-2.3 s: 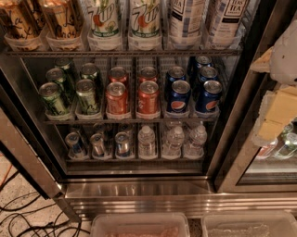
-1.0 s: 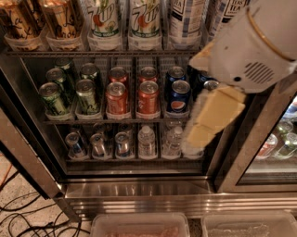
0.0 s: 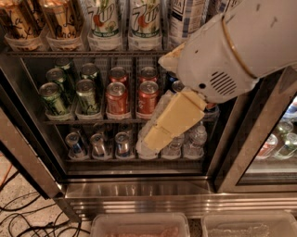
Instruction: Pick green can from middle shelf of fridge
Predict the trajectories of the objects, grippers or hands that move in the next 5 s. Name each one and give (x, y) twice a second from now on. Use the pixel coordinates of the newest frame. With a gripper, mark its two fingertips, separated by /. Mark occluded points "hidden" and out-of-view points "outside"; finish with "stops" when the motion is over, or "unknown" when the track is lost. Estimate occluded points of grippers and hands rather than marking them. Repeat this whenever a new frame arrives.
robot gripper with yellow fingers: (141, 153)/(159, 61) (134, 159)/(156, 77) (129, 162)/(152, 88) (125, 161)/(150, 94) (120, 156)/(151, 93) (114, 151)/(152, 92) (122, 146)/(166, 99) (136, 142)/(186, 109) (141, 140)/(192, 112) (128, 149)/(181, 118) (105, 158)/(162, 121)

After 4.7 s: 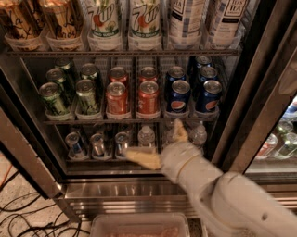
robot gripper with yellow fingers: (123, 152)/(177, 120) (95, 161)/(154, 121) (67, 169)/(131, 122) (55, 160)/(116, 116) (47, 153)/(105, 112) (45, 147)/(103, 109) (45, 147)/(103, 110) (41, 141)/(98, 105) (37, 138)/(95, 102) (49, 126)/(82, 106) (52, 123)/(79, 107)

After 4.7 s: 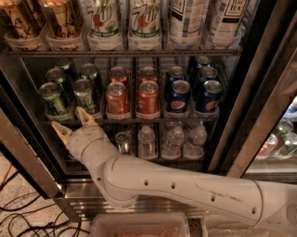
green soda can: (60, 85) (60, 85) (60, 85) (60, 85) (60, 85) (60, 85) (60, 85) (59, 85) (55, 85) stops
robot gripper with yellow fingers: (52, 123)/(78, 108) (51, 123)/(79, 107) (45, 128)/(81, 105) (38, 131)/(82, 102) (35, 129)/(79, 98) (34, 122)/(75, 94) (33, 115)/(71, 89) (33, 112)/(69, 88) (37, 107)/(67, 87) (38, 103)/(65, 86) (38, 101)/(65, 86)

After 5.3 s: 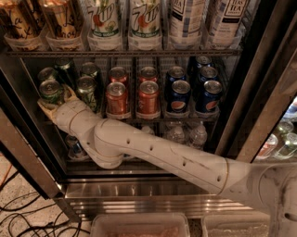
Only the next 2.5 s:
green soda can: (55, 97) (50, 91) (49, 87) (59, 103) (69, 125) (76, 139)
green soda can: (54, 84) (53, 86) hidden (54, 97) stops
green soda can: (67, 73) (65, 74) (64, 76) (60, 84) stops
robot gripper with yellow fingers: (38, 100)/(65, 85) (32, 96)/(58, 77) (31, 95)/(59, 75) (41, 111)/(68, 90) (51, 135)/(78, 112) (57, 150)/(85, 126)

